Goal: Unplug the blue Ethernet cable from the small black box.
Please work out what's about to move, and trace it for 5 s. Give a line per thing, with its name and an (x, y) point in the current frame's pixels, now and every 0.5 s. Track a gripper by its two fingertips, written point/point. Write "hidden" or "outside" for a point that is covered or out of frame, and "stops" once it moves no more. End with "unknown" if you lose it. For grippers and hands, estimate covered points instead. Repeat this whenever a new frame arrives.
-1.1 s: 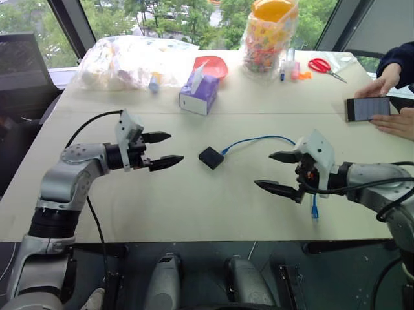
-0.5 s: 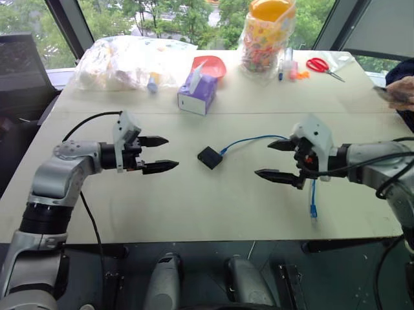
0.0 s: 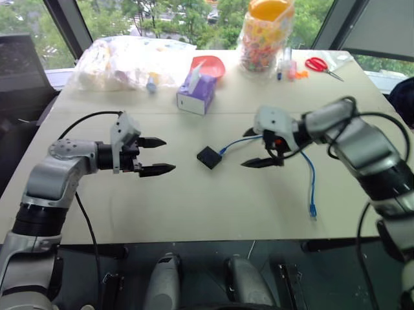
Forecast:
small black box: (211, 158) (211, 158) (208, 155) (208, 146) (210, 134) (208, 133) (200, 142) (190, 148) (183, 149) (186, 149) (188, 149)
blue Ethernet cable: (291, 145) (291, 145) (290, 145) (289, 145) (291, 146) (290, 148) (285, 152) (278, 156) (275, 157) (277, 157) (278, 157)
left gripper: (166, 143)/(176, 167) (167, 150)/(179, 174) (165, 148)/(179, 172) (174, 143)/(188, 162) (189, 136)/(201, 150) (200, 132)/(209, 142) (201, 135)/(203, 142) (190, 140)/(192, 148) (183, 139)/(185, 150) (186, 139)/(188, 149) (188, 139)/(190, 149)
right gripper: (243, 136)/(241, 165) (221, 144)/(228, 166) (219, 149)/(226, 161) (221, 143)/(225, 150) (226, 131)/(226, 137) (224, 131)/(223, 137) (220, 135)/(217, 146) (216, 135)/(211, 153) (212, 138)/(206, 154) (207, 147)/(202, 161) (203, 150)/(200, 159)

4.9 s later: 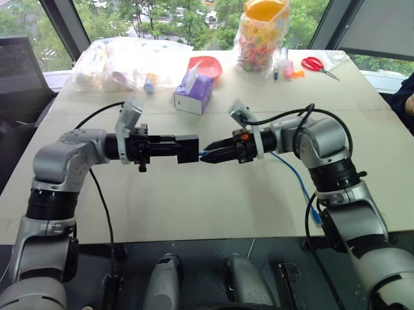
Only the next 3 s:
small black box: (188, 149) (188, 150) (185, 146) (180, 142) (208, 143) stops
blue Ethernet cable: (278, 157) (279, 158) (291, 159) (305, 160) (311, 164) stops
left gripper: (188, 139)/(190, 149) (188, 140)/(190, 150) (185, 137)/(187, 147) (181, 134)/(183, 142) (210, 137)/(212, 144) stops
right gripper: (203, 150)/(200, 159) (203, 150)/(200, 160) (214, 140)/(213, 145) (229, 125)/(229, 129) (245, 126)/(245, 129) (252, 130)/(240, 136) (268, 132)/(248, 139)

